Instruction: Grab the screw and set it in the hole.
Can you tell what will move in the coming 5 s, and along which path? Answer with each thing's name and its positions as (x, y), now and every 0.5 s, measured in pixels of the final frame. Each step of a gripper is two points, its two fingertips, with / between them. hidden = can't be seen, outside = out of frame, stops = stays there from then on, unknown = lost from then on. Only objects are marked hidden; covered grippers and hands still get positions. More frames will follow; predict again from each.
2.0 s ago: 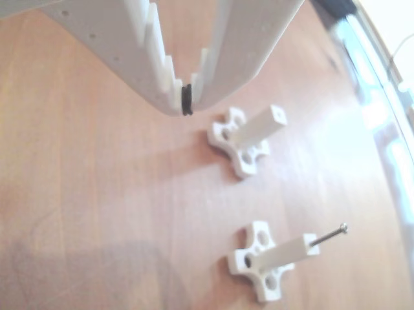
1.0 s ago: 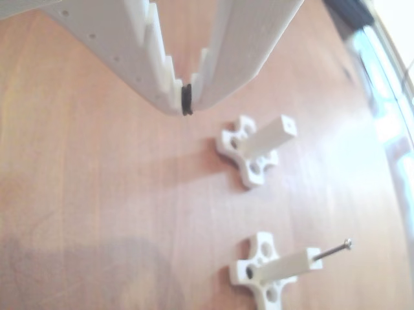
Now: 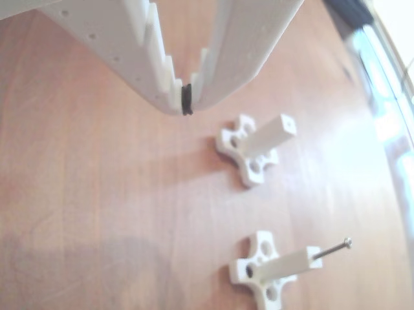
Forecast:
silver metal screw: (332, 251) (330, 228) (315, 221) (271, 208) (245, 200) (244, 179) (209, 157) (208, 144) (213, 136) (215, 130) (216, 123)
white two-finger gripper: (184, 114)/(191, 114) (184, 113)/(191, 113) (184, 116)/(191, 115) (184, 118)/(191, 118) (185, 118)/(210, 118) (186, 118)/(231, 119) (186, 117)/(243, 118) (186, 116)/(249, 118) stops

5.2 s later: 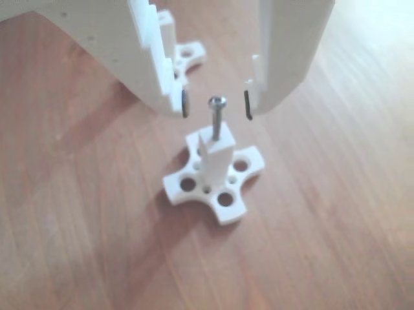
silver metal screw: (217, 120) (216, 116) (213, 114) (209, 113) (207, 112) (204, 110) (199, 108) (195, 106) (195, 105) (193, 104) (191, 103)
white two-finger gripper: (186, 116)/(249, 118) (186, 116)/(241, 118) (186, 116)/(236, 118) (186, 116)/(230, 118) (186, 116)/(223, 118) (186, 116)/(218, 117) (185, 116)/(213, 117) (185, 116)/(209, 117) (185, 116)/(209, 117) (185, 116)/(204, 117) (185, 116)/(199, 116)

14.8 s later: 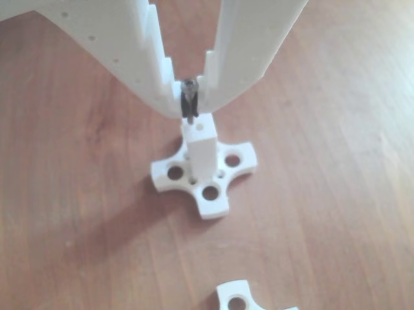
silver metal screw: (190, 102) (190, 102) (190, 102) (190, 102) (190, 103) (190, 103) (190, 103) (190, 103) (190, 103) (210, 96) (229, 90)
white two-finger gripper: (185, 116)/(197, 116) (185, 117)/(197, 116) (185, 116)/(197, 116) (185, 117)/(197, 116) (185, 117)/(197, 116) (185, 116)/(197, 116) (185, 116)/(197, 116) (185, 117)/(197, 116) (185, 117)/(197, 116) (185, 116)/(238, 115) (185, 116)/(280, 114)

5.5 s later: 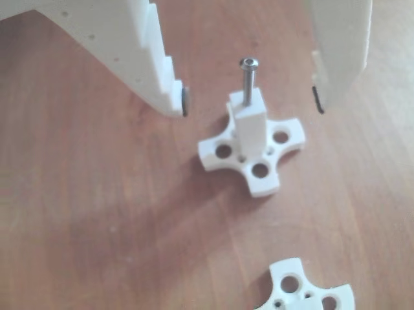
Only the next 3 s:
silver metal screw: (248, 84) (248, 135) (263, 138) (319, 85) (340, 59) (297, 80) (292, 85)
white two-finger gripper: (186, 115)/(322, 112) (186, 117)/(354, 107) (186, 115)/(278, 116) (185, 115)/(216, 115) (184, 114)/(191, 114) stops

